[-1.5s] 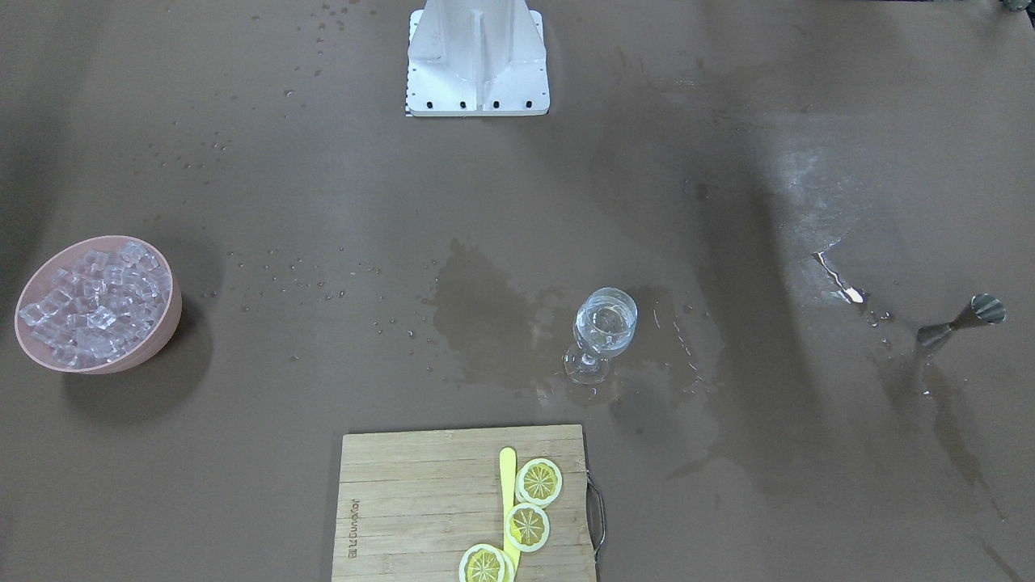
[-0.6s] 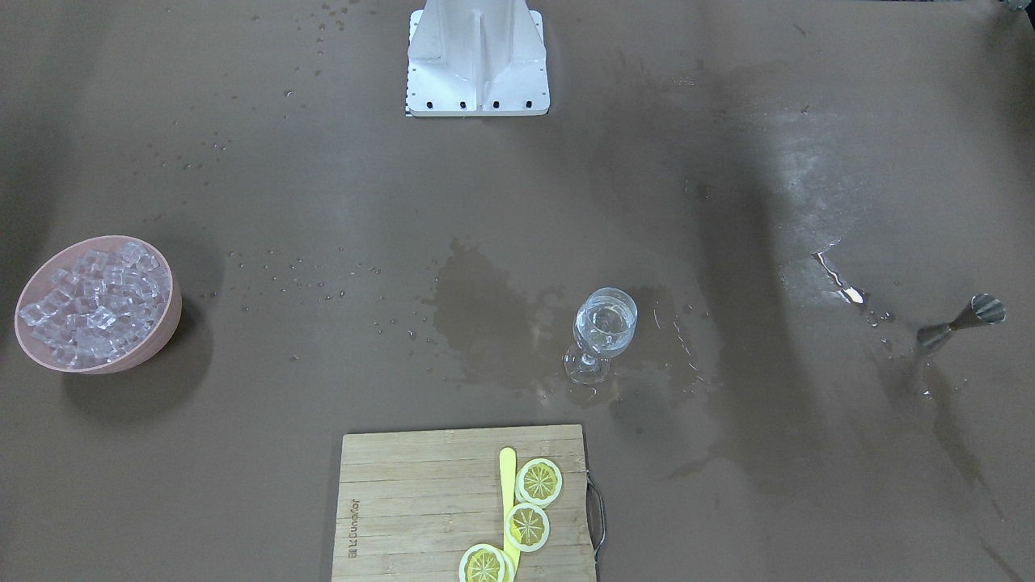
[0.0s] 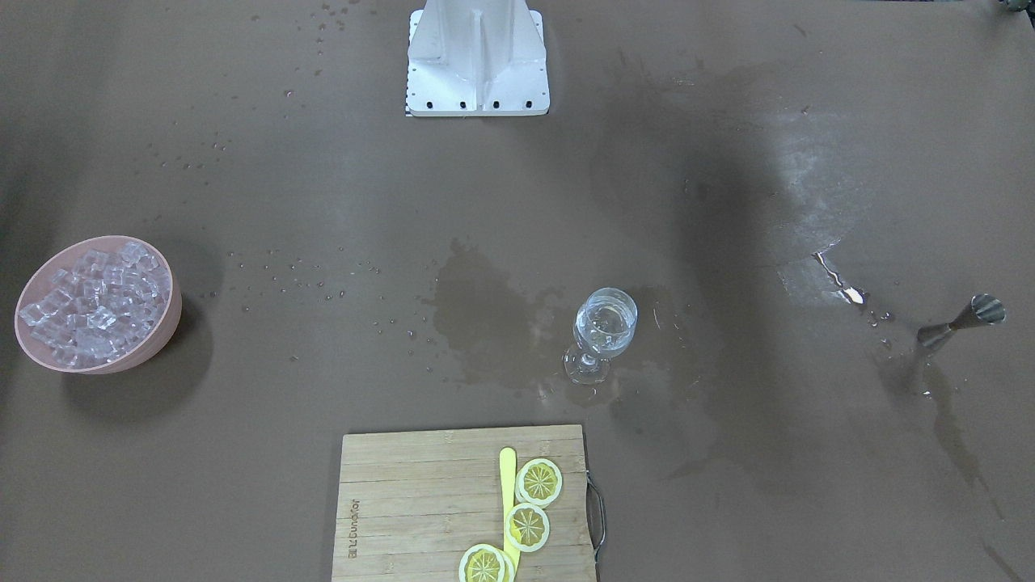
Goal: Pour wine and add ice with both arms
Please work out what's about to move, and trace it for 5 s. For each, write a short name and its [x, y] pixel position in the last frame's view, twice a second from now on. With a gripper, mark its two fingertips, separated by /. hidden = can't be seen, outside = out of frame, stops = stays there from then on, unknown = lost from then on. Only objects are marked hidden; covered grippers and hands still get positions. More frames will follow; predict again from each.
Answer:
robot's left gripper: outside outside outside/[999, 261] outside/[995, 252] outside/[1009, 245] outside/[991, 261] [1017, 281]/[961, 283] [1006, 295]/[952, 299] [996, 312]/[943, 316] [985, 323]/[932, 327] [990, 322]/[939, 325]
robot's right gripper: outside outside outside outside [41, 328]/outside [87, 330]/[12, 328] [124, 324]/[56, 320] [134, 325]/[70, 321] [129, 320]/[75, 316] [127, 320]/[95, 318] [126, 322]/[110, 321]

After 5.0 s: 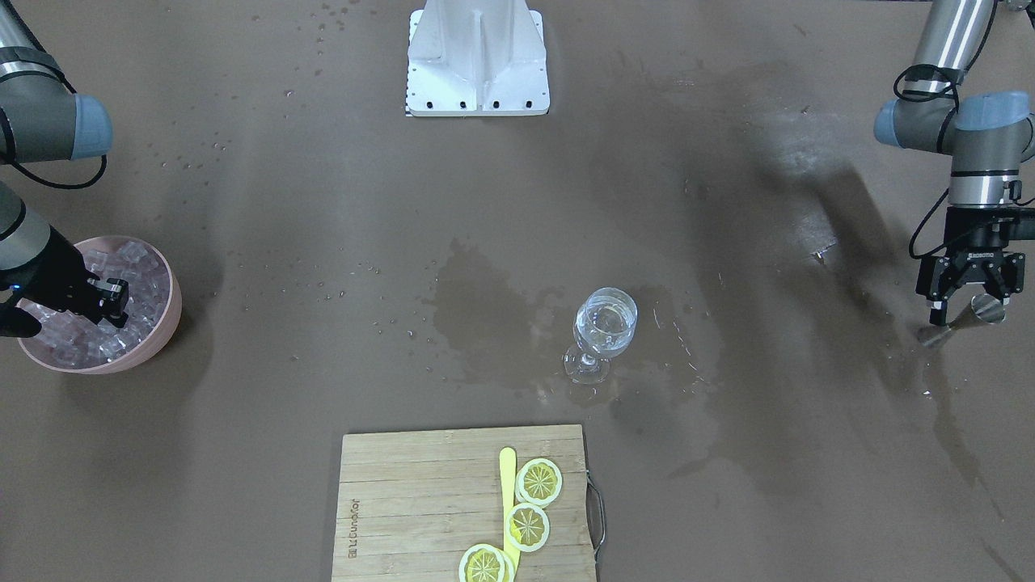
clear ice cube: [103, 322] [93, 322] [83, 323] [74, 321] [74, 312] [73, 303] [70, 301] [66, 302] [63, 302] [58, 302] [54, 296]
robot's left gripper: [991, 322]/[939, 325] [979, 321]/[929, 325] [974, 326]/[928, 329] [970, 332]/[924, 335] [972, 331]/[926, 334] [973, 331]/[930, 333] [972, 336]/[937, 338] [973, 338]/[940, 340] [969, 337]/[949, 338] [965, 335]/[951, 336] [954, 336]/[941, 335]
robot's right gripper: [126, 322]/[110, 321] [114, 323]/[98, 322] [91, 321]/[73, 320] [103, 319]/[83, 318] [104, 302]/[83, 302] [102, 302]/[81, 302] [94, 303]/[73, 303] [91, 304]/[70, 304] [91, 304]/[70, 304] [91, 304]/[70, 304] [83, 300]/[61, 300]

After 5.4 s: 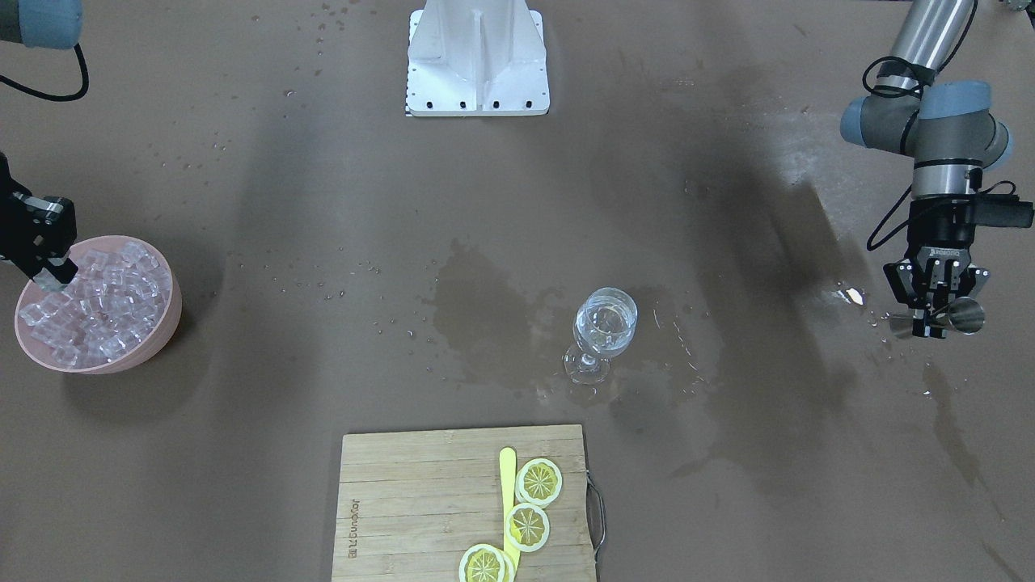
steel jigger: [941, 320] [948, 306] [954, 292] [934, 281] [824, 278] [739, 275] [714, 269] [700, 270] [686, 272] [675, 278] [669, 282]
clear ice cube: [50, 278] [57, 269] [63, 259] [63, 249] [39, 234] [30, 222] [54, 217] [65, 217] [74, 217] [75, 225] [77, 233]
robot's left gripper: [937, 337]/[923, 336] [951, 299]/[935, 299] [978, 284]/[961, 285] [896, 319]/[877, 322] [788, 310]/[769, 313] [748, 293]/[730, 297] [738, 287]/[721, 292] [717, 283]/[700, 289] [703, 290]/[687, 295] [692, 296]/[677, 301] [693, 296]/[679, 300]
robot's right gripper: [79, 284]/[57, 284] [90, 261]/[68, 261] [97, 256]/[75, 256] [79, 252]/[57, 250] [52, 231]/[30, 229] [51, 222]/[28, 220] [78, 220]/[56, 218] [95, 219]/[73, 218] [102, 221]/[80, 220] [103, 227]/[80, 227] [102, 237]/[80, 237]

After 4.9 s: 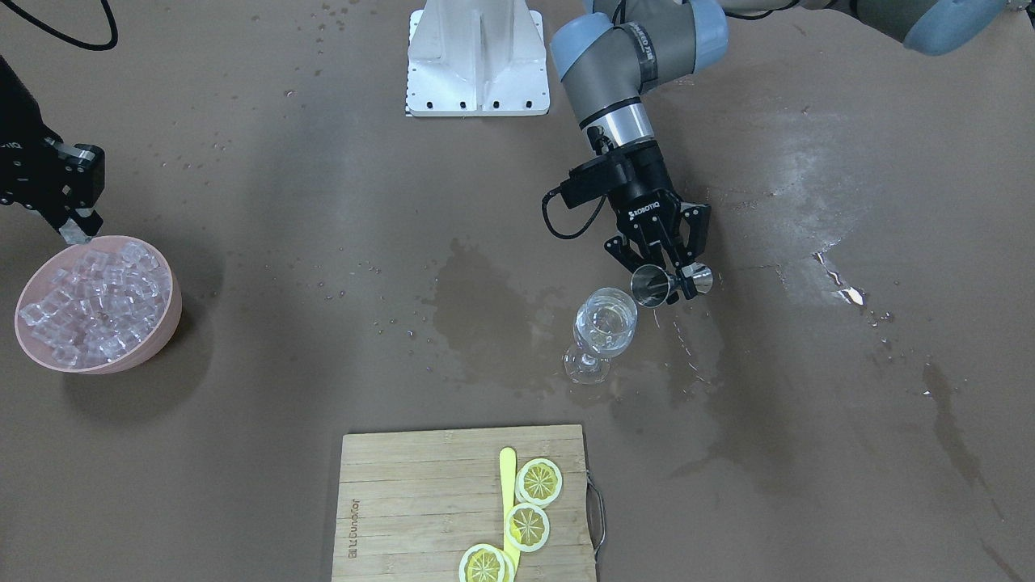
steel jigger: [668, 283] [670, 280] [673, 278] [677, 275] [681, 272] [681, 270] [681, 269] [679, 268] [679, 265] [690, 265] [774, 285]
clear ice cube: [76, 231] [79, 236] [83, 242] [84, 244] [84, 244] [84, 244] [84, 244] [84, 244] [84, 244] [90, 244] [135, 245]
robot's left gripper: [692, 296]/[677, 301] [692, 293]/[678, 297] [696, 290]/[682, 295] [706, 287]/[693, 291] [708, 283]/[695, 288] [706, 278]/[695, 283] [706, 278]/[695, 282] [704, 278]/[693, 282] [702, 270]/[691, 275] [708, 280]/[693, 285] [760, 301]/[741, 304]

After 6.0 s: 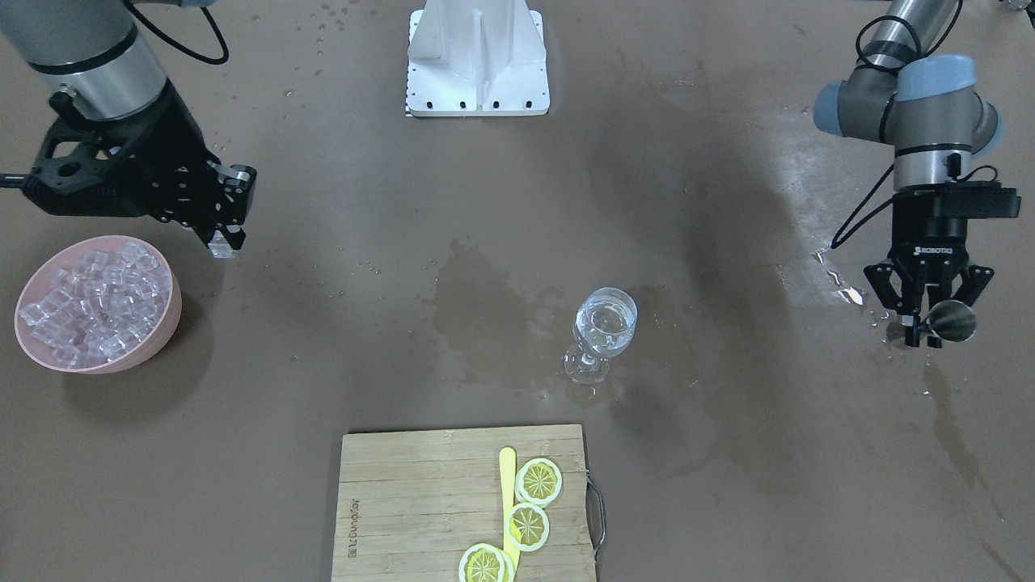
steel jigger: [936, 325] [985, 327] [1030, 328] [1031, 328] [1028, 332] [1017, 343] [1014, 352] [1006, 352] [1003, 354] stops
clear ice cube: [222, 246] [344, 255] [464, 264] [545, 268] [599, 278] [613, 299] [613, 306] [606, 322] stops
robot's left gripper: [930, 345]/[912, 345] [1028, 350]/[1010, 349] outside/[1029, 342] outside/[1033, 338] outside/[1028, 345] [1023, 359]/[1009, 359] [1020, 368]/[1005, 368] [1005, 368]/[991, 368] [994, 366]/[981, 366] [995, 369]/[981, 369] [1002, 374]/[988, 374]
robot's right gripper: [240, 247]/[219, 247] [386, 251]/[367, 251] [521, 270]/[503, 270] [585, 265]/[566, 265] [621, 284]/[603, 284] [625, 300]/[606, 300] [624, 312]/[605, 312] [642, 314]/[590, 313] [623, 325]/[548, 325] [451, 372]/[376, 375] [258, 416]/[180, 423]

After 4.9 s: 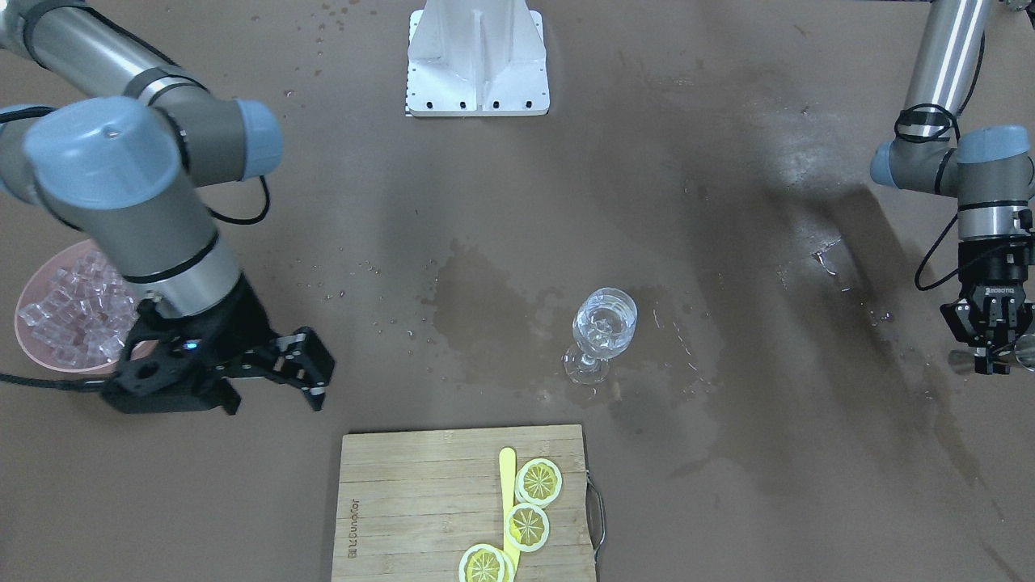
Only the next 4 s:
steel jigger: [999, 357] [996, 357] [992, 356] [986, 355] [978, 353] stops
robot's left gripper: [1000, 373]/[986, 373] [1000, 373]/[986, 373] [986, 371]/[973, 371] [978, 370]/[964, 370] [971, 368]/[958, 369] [973, 368]/[955, 368] [980, 365]/[948, 366] [986, 353]/[943, 352] [986, 335]/[943, 332]
robot's right gripper: [322, 405]/[245, 410] [115, 424]/[33, 429] outside outside outside outside outside outside outside

